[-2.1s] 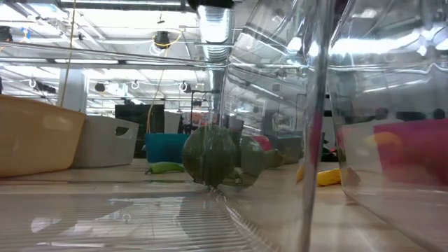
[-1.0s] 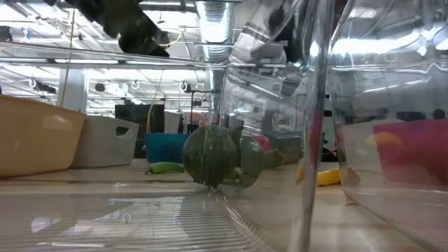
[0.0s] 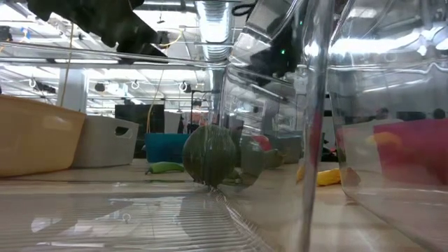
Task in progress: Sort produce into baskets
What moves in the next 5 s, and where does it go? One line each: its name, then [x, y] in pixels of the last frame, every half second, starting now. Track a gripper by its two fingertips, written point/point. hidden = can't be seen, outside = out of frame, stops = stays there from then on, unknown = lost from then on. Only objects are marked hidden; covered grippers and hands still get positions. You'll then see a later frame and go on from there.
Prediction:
robot's right gripper: [251, 117]/[267, 122] [253, 142]/[271, 140] [257, 159]/[272, 155] [260, 136]/[272, 135] [213, 101]/[226, 104] [214, 104]/[228, 106] [217, 105]/[235, 108] [221, 71]/[235, 88] [245, 101]/[261, 114] [223, 124]/[247, 132] [217, 148]/[242, 153]

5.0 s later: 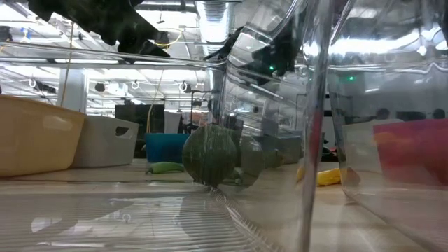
curved yellow produce: hidden hidden hidden [305, 78] [350, 78] [370, 99] hidden hidden hidden hidden hidden
robot's left gripper: [169, 57]/[161, 38] [169, 58]/[161, 40] [168, 59]/[160, 40] [168, 60]/[162, 38] [174, 49]/[171, 21] [191, 62]/[191, 38] [184, 104]/[185, 90] [171, 153]/[168, 151] [167, 166]/[164, 168] stops
robot's right gripper: [217, 148]/[242, 153] [221, 158]/[238, 161] [235, 120]/[248, 125] [340, 71]/[348, 76] [375, 74]/[379, 74] [382, 74]/[386, 73] [378, 74]/[383, 73] [366, 73]/[373, 74] [349, 70]/[358, 74] [330, 64]/[340, 72] [329, 64]/[340, 72]

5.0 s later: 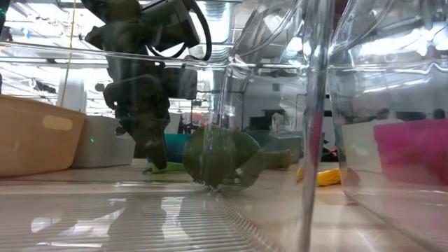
small light green chili pepper: [166, 167] [179, 104] hidden hidden hidden hidden hidden hidden hidden hidden hidden
large dark green pepper: [270, 160] [270, 160] [270, 160] [270, 160] [270, 160] [270, 160] [270, 160] [270, 160] [270, 160] [251, 122] [220, 61]
robot's left gripper: [164, 168]/[163, 168] [176, 107]/[175, 104] outside outside outside outside outside outside outside [95, 1]/outside [128, 15]/outside
robot's right gripper: [329, 64]/[340, 72] [329, 64]/[340, 72] [300, 49]/[308, 61] [294, 69]/[302, 78] [286, 127]/[288, 128] [290, 144]/[289, 141] [282, 144]/[282, 141] [277, 144]/[280, 143] [285, 162]/[288, 160] [284, 152]/[286, 152] [264, 74]/[263, 81]

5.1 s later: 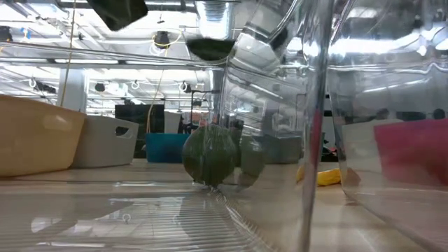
large dark green pepper: [214, 48] hidden hidden hidden [87, 167] [91, 176] [94, 184] stops
robot's left gripper: [125, 18]/outside [147, 16]/[135, 1] [147, 18]/[136, 3] [147, 18]/[135, 3] [148, 17]/[137, 2] [183, 27]/[181, 13] [219, 101]/[219, 96] [218, 156]/[218, 158] [218, 167]/[218, 170] [217, 169]/[217, 170] [217, 128]/[217, 128]
robot's right gripper: [258, 55]/[257, 65] outside outside outside outside outside [318, 31]/[304, 46] [337, 67]/[328, 77] [332, 69]/[325, 78] stops

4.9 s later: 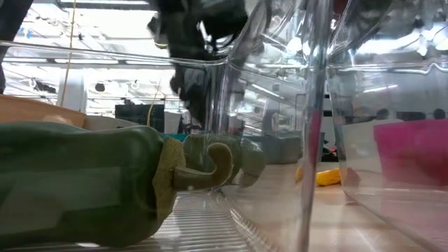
long yellow pepper: [323, 176] [323, 176] [323, 176] [323, 176] [323, 176] [323, 176] [323, 176] [322, 174] [320, 171] [319, 148] hidden
robot's left gripper: [219, 146]/[219, 146] [197, 37]/[197, 35] outside outside outside outside outside outside outside outside outside
robot's right gripper: [331, 67]/[324, 77] [333, 69]/[326, 78] [334, 69]/[326, 78] [334, 69]/[326, 78] [333, 96]/[316, 99] [344, 154]/[319, 149] [349, 166]/[325, 162] [349, 178]/[327, 174] [346, 180]/[342, 180] [337, 108]/[334, 108] [294, 72]/[294, 72]

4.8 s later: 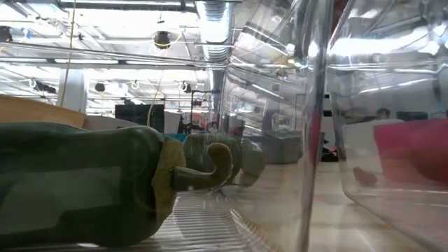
robot's left gripper: outside [194, 17]/[187, 10] [207, 46]/[203, 41] [212, 96]/[211, 93] [207, 129]/[208, 128] [206, 149]/[209, 150] [201, 162]/[204, 166] [201, 168]/[203, 170] [209, 156]/[209, 156] [186, 104]/[186, 104] [168, 28]/[167, 25]
robot's right gripper: [303, 65]/[301, 66] [296, 97]/[296, 97] [301, 119]/[301, 119] [316, 104]/[317, 105] [321, 84]/[320, 87] [325, 76]/[322, 79] [333, 68]/[327, 72] [339, 62]/[333, 67] [350, 54]/[342, 61] [355, 50]/[346, 57] [353, 50]/[343, 57]

